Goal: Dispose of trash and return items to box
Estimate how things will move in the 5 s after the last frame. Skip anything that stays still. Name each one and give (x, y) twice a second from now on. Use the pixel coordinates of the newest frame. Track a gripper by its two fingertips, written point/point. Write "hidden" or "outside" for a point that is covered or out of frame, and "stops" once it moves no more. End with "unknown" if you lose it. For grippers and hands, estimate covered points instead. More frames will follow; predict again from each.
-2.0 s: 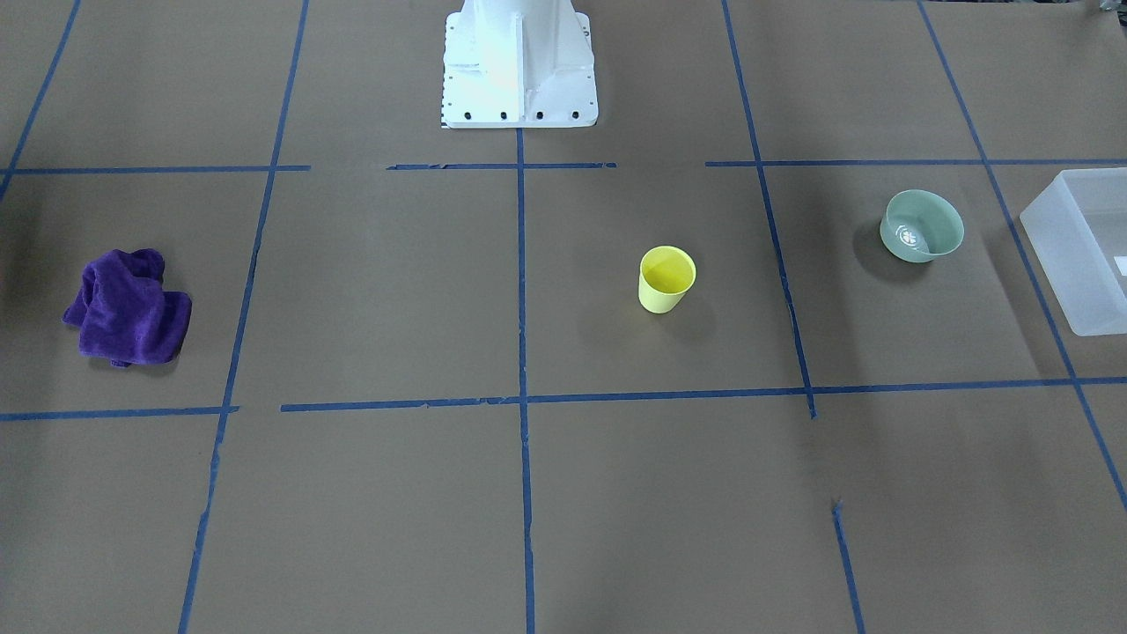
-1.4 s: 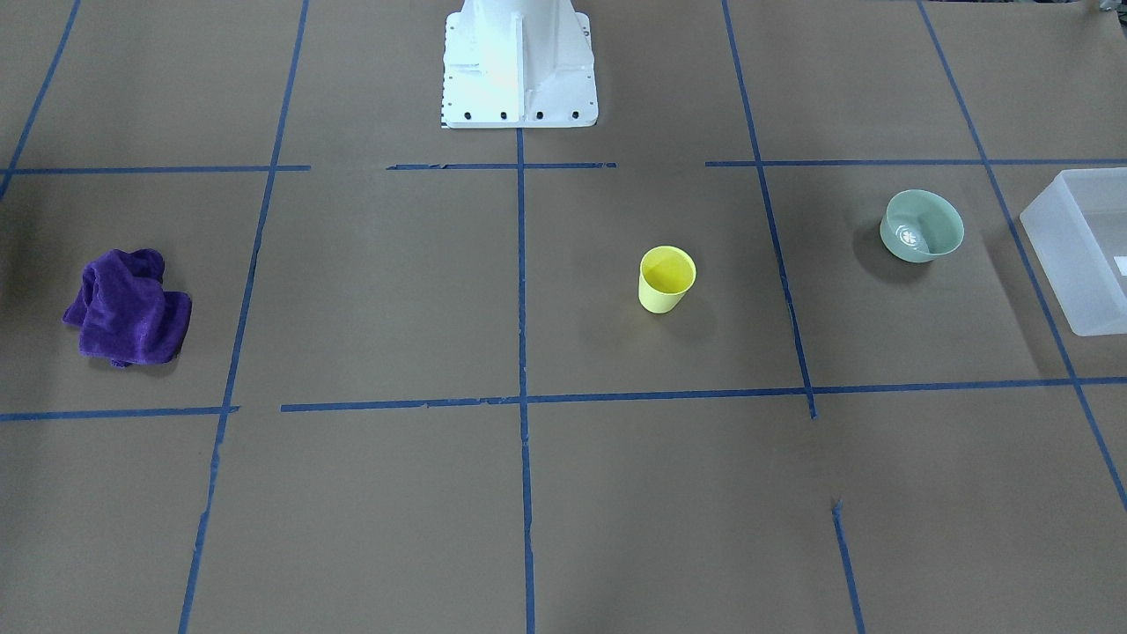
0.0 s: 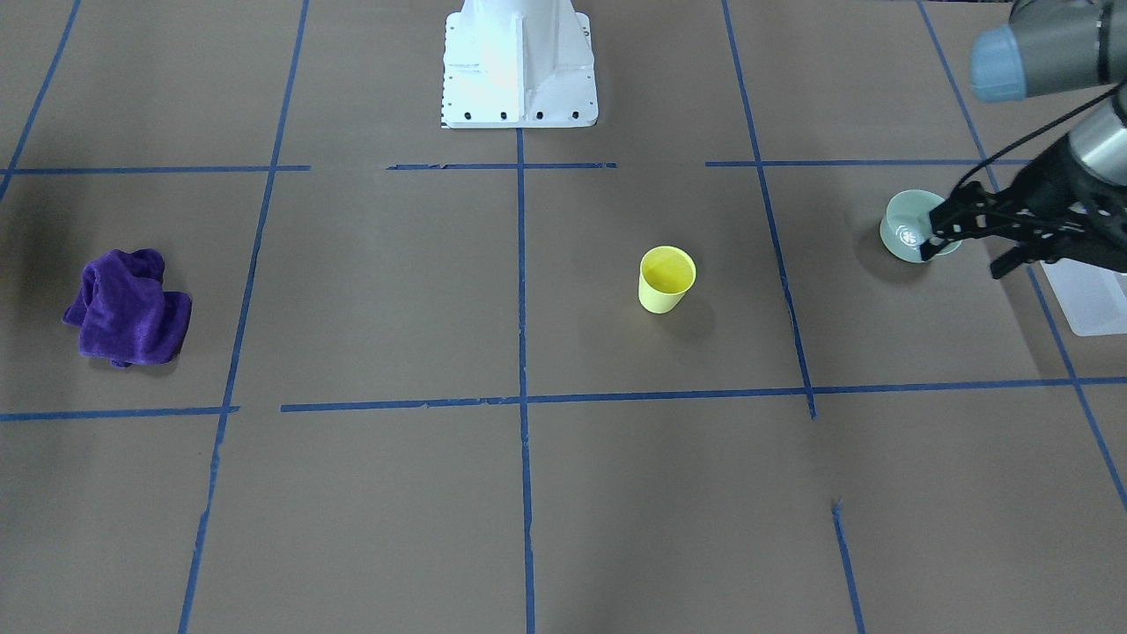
yellow cup: (666, 280) (666, 280) (666, 280) (666, 280) (666, 280) (669, 280) (685, 281) (702, 282) (924, 269) (1104, 257) (1110, 251)
robot's left gripper: (984, 273)/(918, 256) (774, 254)/(714, 250) (722, 251)/(665, 251) (719, 255)/(662, 254) (719, 265)/(663, 264) (713, 278)/(662, 276) (692, 282)/(674, 282) (713, 286)/(711, 286) (951, 283)/(948, 283) outside outside

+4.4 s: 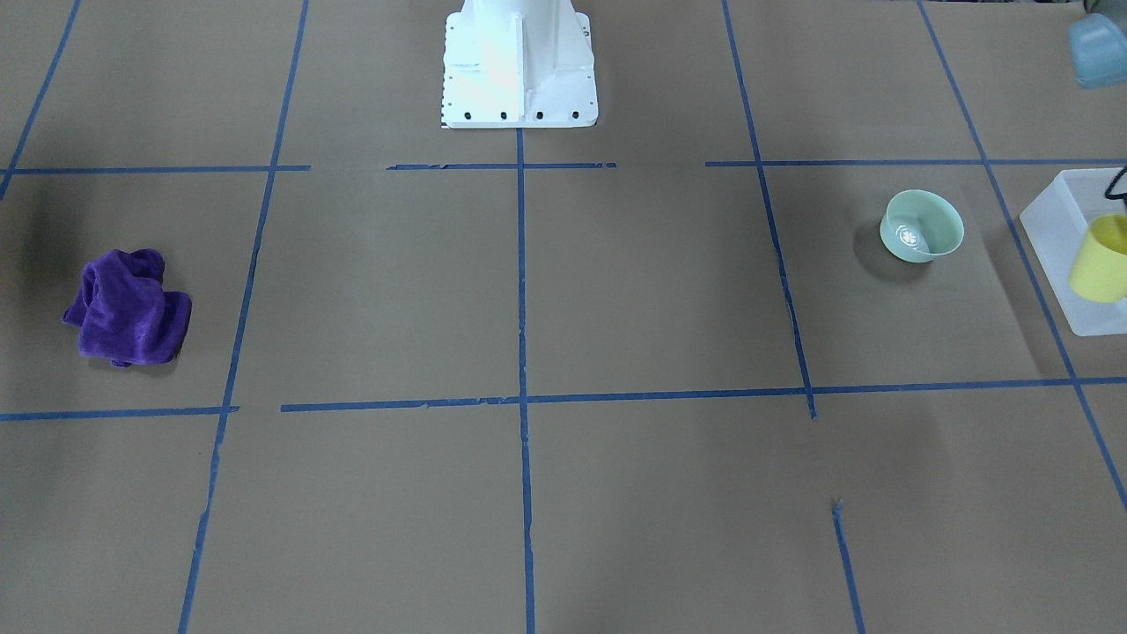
yellow cup: (1102, 259) (1109, 253) (1115, 246) (1119, 240) stops
purple cloth: (127, 308) (127, 308) (127, 308) (127, 308) (127, 308) (127, 308) (127, 308) (127, 308) (127, 308) (92, 291) (50, 270)
robot's left gripper: outside outside outside outside outside outside/(1123, 238) outside outside outside outside outside
robot's right gripper: outside outside outside outside outside outside outside (56, 261)/outside (124, 274)/(60, 279) (134, 287)/(91, 289) (103, 272)/(100, 272)

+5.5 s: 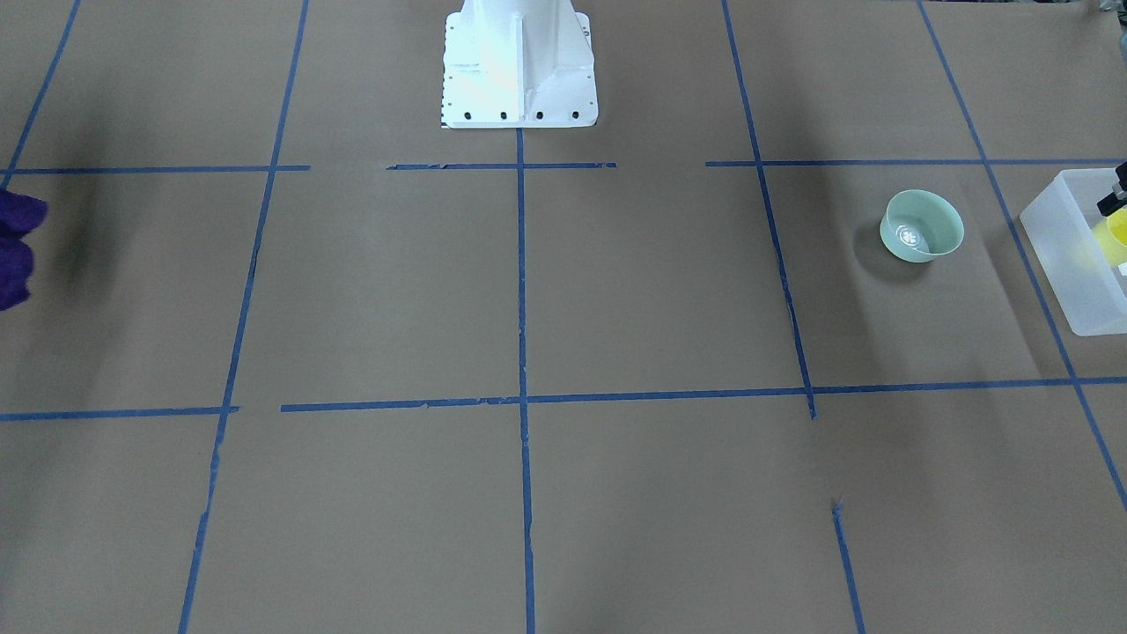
pale green bowl: (921, 225) (921, 225) (921, 225) (921, 225) (921, 225) (921, 225) (924, 222) (972, 212) (1032, 200) hidden hidden
robot's left gripper: outside/(1102, 212) outside/(1078, 221) (1075, 256)/(1019, 247) (1022, 241)/(968, 233) (994, 223)/(942, 212) (979, 222)/(931, 212) (950, 226)/(930, 222) (935, 223)/(933, 223) (998, 213)/(996, 212) outside outside

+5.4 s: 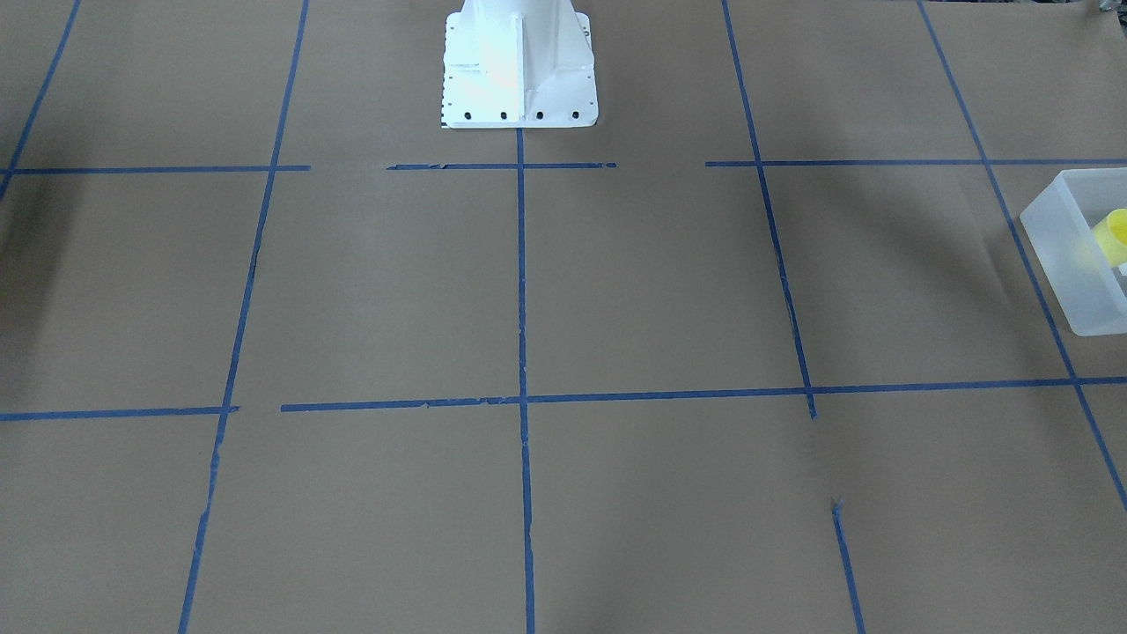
robot's left gripper: outside outside outside outside outside outside outside outside outside stops

